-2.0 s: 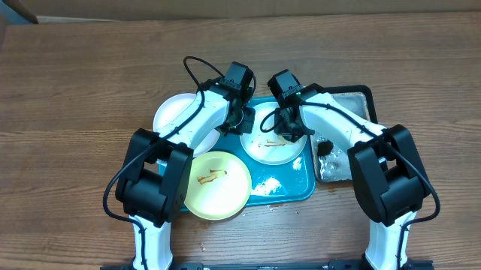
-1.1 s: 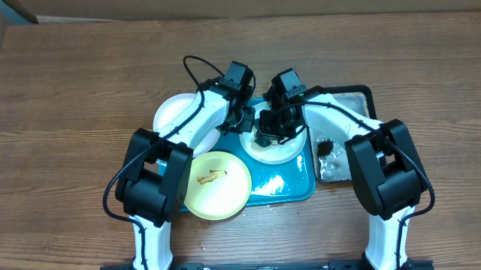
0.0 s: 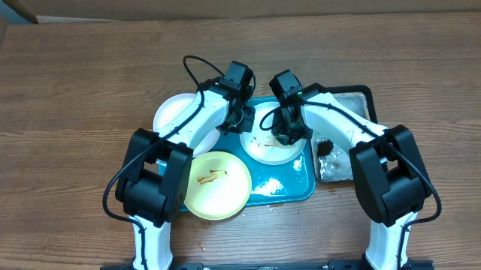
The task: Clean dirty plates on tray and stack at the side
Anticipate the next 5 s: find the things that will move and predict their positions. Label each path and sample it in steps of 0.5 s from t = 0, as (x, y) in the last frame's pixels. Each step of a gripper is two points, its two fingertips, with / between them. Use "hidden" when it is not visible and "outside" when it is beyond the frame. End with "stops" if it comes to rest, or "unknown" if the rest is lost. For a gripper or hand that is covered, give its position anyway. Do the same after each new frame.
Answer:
white plate: (274, 133) (273, 133) (273, 133) (273, 133) (273, 133) (277, 134) (284, 135) (283, 132) stops
pinkish-white plate with brown smear: (187, 125) (187, 125) (187, 125) (187, 125) (187, 125) (192, 124) (199, 123) stops
yellow plate: (216, 185) (216, 185) (216, 185) (216, 185) (216, 185) (221, 184) (226, 183) stops
teal tray: (237, 153) (237, 153) (237, 153) (237, 153) (237, 153) (241, 153) (247, 152) stops
black tray of soapy water: (346, 134) (346, 134) (346, 134) (346, 134) (346, 134) (350, 134) (356, 134) stops
green and yellow sponge: (285, 135) (278, 136) (272, 137) (271, 138) (280, 140) (294, 142) (302, 143) (298, 138) (286, 135) (270, 142) (269, 137)
robot's left gripper: (242, 126)/(242, 126) (242, 126)/(242, 126) (242, 126)/(242, 126) (242, 126)/(242, 126) (242, 126)/(242, 126) (243, 125)/(243, 125) (253, 127)/(253, 127) (251, 125)/(251, 125) stops
robot's right gripper: (289, 135)/(290, 136) (286, 130)/(287, 130) (271, 135)/(271, 135) (259, 147)/(259, 147) (272, 148)/(272, 148) (303, 142)/(304, 143) (318, 143)/(318, 143) (310, 131)/(311, 131) (278, 140)/(278, 140) (265, 149)/(266, 149) (261, 143)/(262, 143)

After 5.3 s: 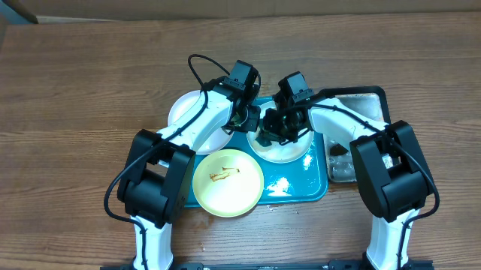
green and yellow sponge: (268, 133) (278, 128) (290, 129) (281, 131) (268, 139) (267, 142) (267, 144) (265, 141) (265, 131) (271, 128) (275, 130)
robot's right gripper: (264, 137)/(264, 138) (280, 131)/(280, 131) (294, 130)/(294, 130) (278, 131)/(278, 131) (264, 142)/(264, 142) (264, 150)/(269, 150) (260, 150)/(266, 149) (261, 146)/(262, 146) (264, 132)/(265, 132) (277, 127)/(277, 128) (269, 133)/(269, 133)

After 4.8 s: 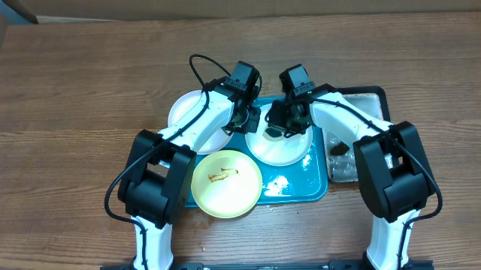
green and yellow sponge: (275, 127) (274, 136) (273, 144) (272, 146) (272, 137) (272, 131) (277, 129) (288, 127) (299, 124) (309, 122) (309, 123)
robot's left gripper: (247, 126)/(247, 126) (247, 127)/(247, 127) (248, 129)/(248, 129) (248, 129)/(248, 129) (249, 127)/(249, 127) (249, 128)/(249, 128) (249, 128)/(249, 128) (249, 127)/(249, 127) (249, 127)/(249, 127) (244, 110)/(244, 110) (244, 105)/(261, 108)
robot's right gripper: (275, 128)/(275, 129) (267, 138)/(268, 138) (268, 150)/(269, 149) (268, 148)/(269, 148) (270, 138)/(271, 138) (272, 131)/(273, 131) (278, 130)/(278, 130) (289, 131)/(290, 131) (303, 118)/(304, 117) (310, 119)/(311, 119) (306, 119)/(319, 120)

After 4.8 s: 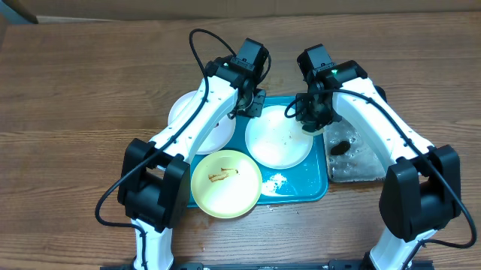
white plate: (279, 137) (279, 137) (279, 137) (279, 137) (279, 137) (280, 137) (281, 137) (283, 138) (286, 139) (284, 138) (268, 130)
green and yellow sponge: (312, 122) (304, 125) (304, 125) (303, 128) (303, 127) (304, 123) (305, 119) (309, 114) (316, 105) (323, 98) (326, 98)
robot's left gripper: (244, 107)/(253, 109) (249, 107)/(268, 110) (248, 118)/(268, 121) (248, 117)/(269, 121) (253, 119)/(264, 121) (252, 119)/(264, 121) (249, 125)/(259, 127) (260, 130)/(260, 130) (260, 130)/(260, 130) (257, 123)/(257, 123) (232, 114)/(232, 114)
robot's right gripper: (306, 119)/(315, 119) (325, 116)/(336, 119) (312, 122)/(324, 124) (296, 136)/(307, 136) (301, 135)/(301, 135) (304, 136)/(304, 136) (304, 121)/(304, 121) (307, 122)/(307, 122) (308, 113)/(308, 113) (326, 101)/(326, 101) (329, 100)/(329, 100)

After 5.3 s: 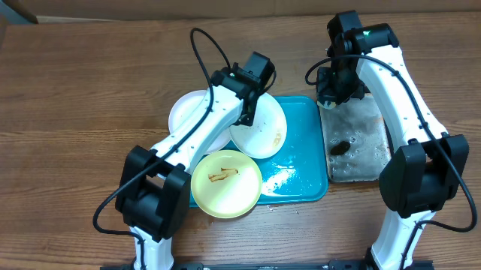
white plate: (258, 125) (256, 120) (235, 106) (227, 95) (236, 91) (236, 86) (245, 90) (282, 118) (275, 111) (252, 106) (207, 102)
green and yellow sponge: (328, 97) (327, 98) (325, 102) (325, 104) (325, 104) (325, 104) (325, 105) (325, 106) (325, 107) stops
robot's left gripper: (228, 114)/(228, 114) (229, 103)/(229, 103) (212, 94)/(212, 94) (205, 86)/(205, 86) (221, 80)/(221, 80) (221, 75)/(221, 75) (225, 79)/(225, 80) (252, 102)/(252, 102) (243, 101)/(244, 101) (213, 93)/(213, 93) (157, 89)/(157, 89)
robot's right gripper: (329, 100)/(329, 100) (328, 100)/(328, 100) (326, 106)/(326, 106) (325, 107)/(325, 107) (325, 108)/(325, 108) (325, 108)/(325, 108) (325, 108)/(326, 108) (326, 109)/(326, 109) stops

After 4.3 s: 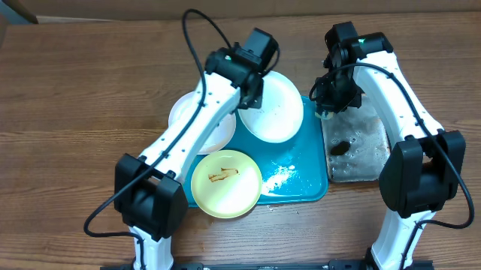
white plate: (271, 107) (225, 104) (179, 100) (147, 102) (135, 111) (123, 120) stops
pinkish-white plate with brown smear: (202, 122) (202, 122) (202, 122) (204, 124) (209, 127) (214, 131) stops
yellow plate: (226, 184) (226, 184) (226, 184) (228, 185) (233, 189) (238, 192) stops
green and yellow sponge: (325, 107) (324, 109) (324, 111) (323, 112) (323, 112) (323, 112) (323, 113) (323, 113) (322, 116) (326, 116) (332, 117)
robot's left gripper: (235, 98)/(235, 98) (181, 89)/(181, 89) (129, 95)/(129, 95) (118, 130)/(118, 130) (113, 138)/(113, 138) (93, 147)/(93, 147) (96, 152)/(115, 132) (122, 142)/(146, 125) (162, 124)/(191, 114) (179, 125)/(208, 118) (184, 127)/(213, 121)
robot's right gripper: (326, 111)/(326, 111) (326, 113)/(326, 113) (325, 115)/(325, 115) (324, 116)/(324, 116) (325, 117)/(325, 117) (324, 117)/(324, 117) (324, 117)/(324, 117) (322, 116)/(325, 116) (324, 116)/(324, 116) (327, 113)/(327, 113) (351, 125)/(351, 125)

